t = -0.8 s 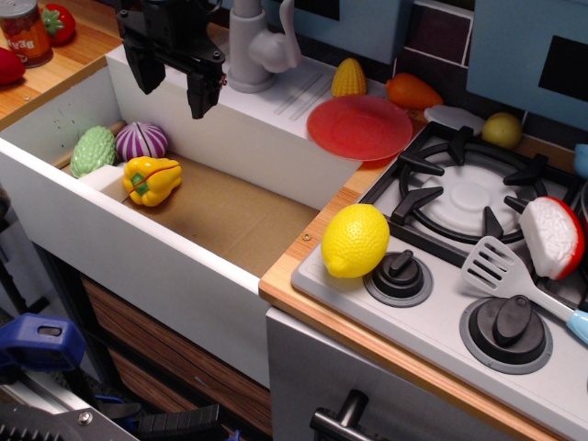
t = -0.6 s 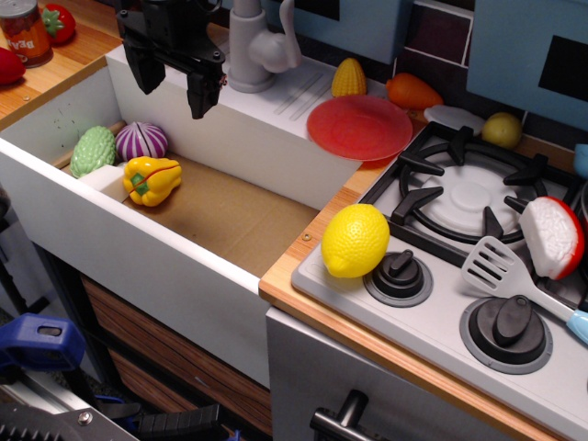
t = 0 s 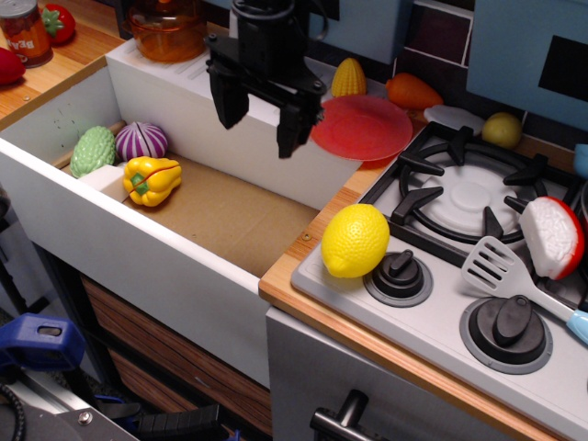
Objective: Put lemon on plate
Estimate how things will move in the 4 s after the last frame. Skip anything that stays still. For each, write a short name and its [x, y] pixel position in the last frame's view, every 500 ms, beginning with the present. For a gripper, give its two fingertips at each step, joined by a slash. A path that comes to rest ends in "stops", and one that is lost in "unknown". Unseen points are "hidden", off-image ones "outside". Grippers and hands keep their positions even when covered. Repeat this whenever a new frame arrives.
yellow lemon: [355, 241] [355, 241] [355, 241] [355, 241] [351, 239] [348, 238] [348, 229] [346, 199] [342, 123]
black robot gripper: [228, 128]/[283, 158] [273, 133]/[338, 168] [286, 161]/[354, 195] [300, 189]/[369, 222] [309, 210]/[378, 242] [316, 228]/[384, 258] [318, 226]/[384, 255] [318, 197]/[379, 225] [320, 122]/[370, 150]

